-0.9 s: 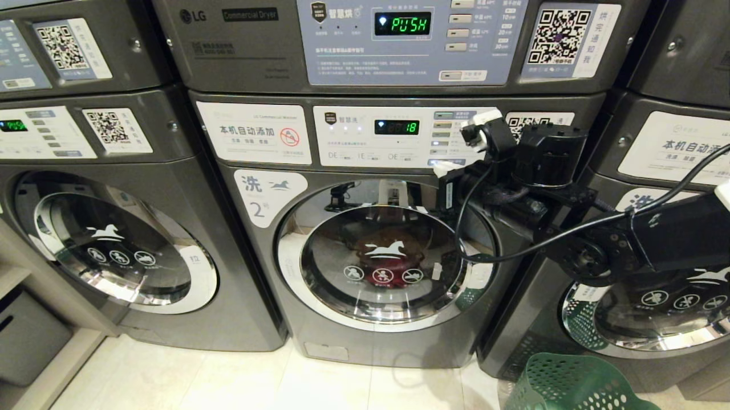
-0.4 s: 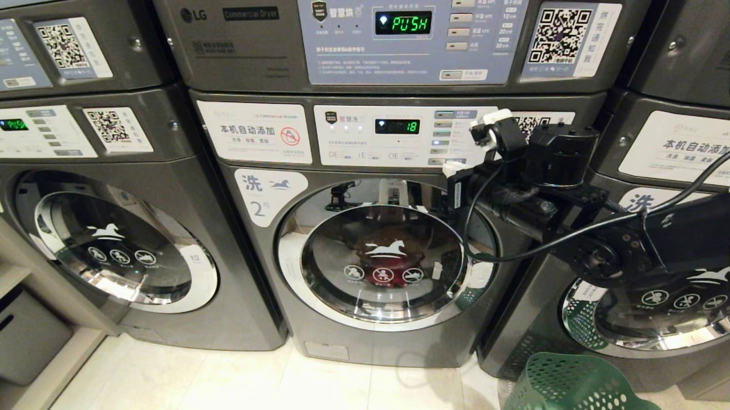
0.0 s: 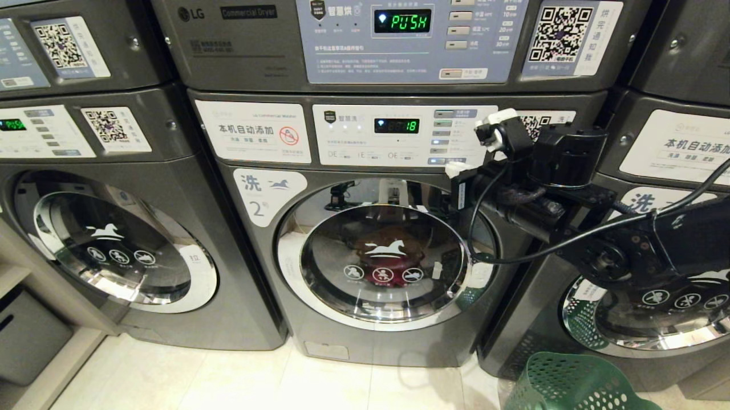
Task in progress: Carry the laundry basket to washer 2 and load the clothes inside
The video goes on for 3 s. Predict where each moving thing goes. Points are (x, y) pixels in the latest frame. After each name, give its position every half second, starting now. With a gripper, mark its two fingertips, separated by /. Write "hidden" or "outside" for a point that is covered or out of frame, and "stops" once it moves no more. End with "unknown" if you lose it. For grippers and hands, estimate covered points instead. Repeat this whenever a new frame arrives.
robot's right gripper: (452, 163)/(454, 162) (458, 190)/(460, 190) (481, 230)/(483, 229) (620, 306)/(622, 305) outside outside outside

